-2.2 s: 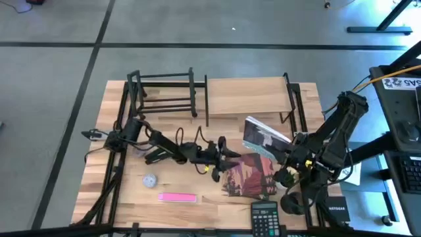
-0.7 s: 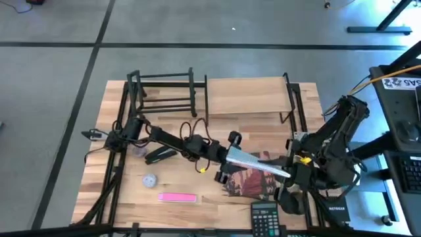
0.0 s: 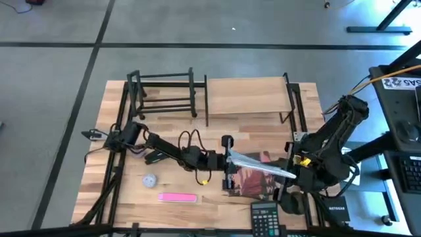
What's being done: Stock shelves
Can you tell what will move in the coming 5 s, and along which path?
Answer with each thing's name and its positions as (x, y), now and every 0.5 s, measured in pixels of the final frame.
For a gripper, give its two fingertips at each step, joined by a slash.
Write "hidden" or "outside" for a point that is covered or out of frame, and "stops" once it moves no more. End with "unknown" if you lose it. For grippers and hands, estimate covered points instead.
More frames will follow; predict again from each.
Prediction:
dark magazine with blue banner: (261, 165) (262, 155) (256, 158) (255, 160) (247, 164) (248, 168) stops
left gripper: (245, 160)/(243, 169) (249, 160)/(250, 164) (242, 165)/(243, 168) (236, 172)/(236, 174) (232, 161)/(232, 164) (233, 160)/(232, 164) (226, 154)/(224, 162) (199, 144)/(201, 154) (168, 125)/(169, 132) (159, 121)/(158, 126) (156, 119)/(155, 124)
right gripper: (261, 162)/(260, 165) (264, 157)/(262, 162) (277, 155)/(272, 167) (284, 155)/(279, 172) (283, 156)/(276, 172) (282, 157)/(276, 173) (280, 155)/(275, 169) (275, 146)/(276, 149) (282, 128)/(282, 134) (280, 134)/(280, 136) (272, 147)/(273, 149)

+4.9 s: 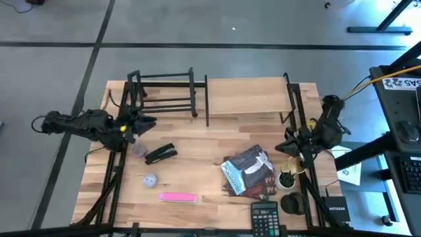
left gripper: (157, 118)/(157, 124) (151, 121)/(149, 127) (152, 125)/(151, 132) (157, 128)/(155, 135) (161, 132)/(160, 138) stops
right gripper: (274, 147)/(275, 149) (263, 147)/(264, 149) (262, 138)/(262, 140) (261, 136)/(262, 138) (260, 135)/(261, 137) (259, 134)/(260, 136) stops

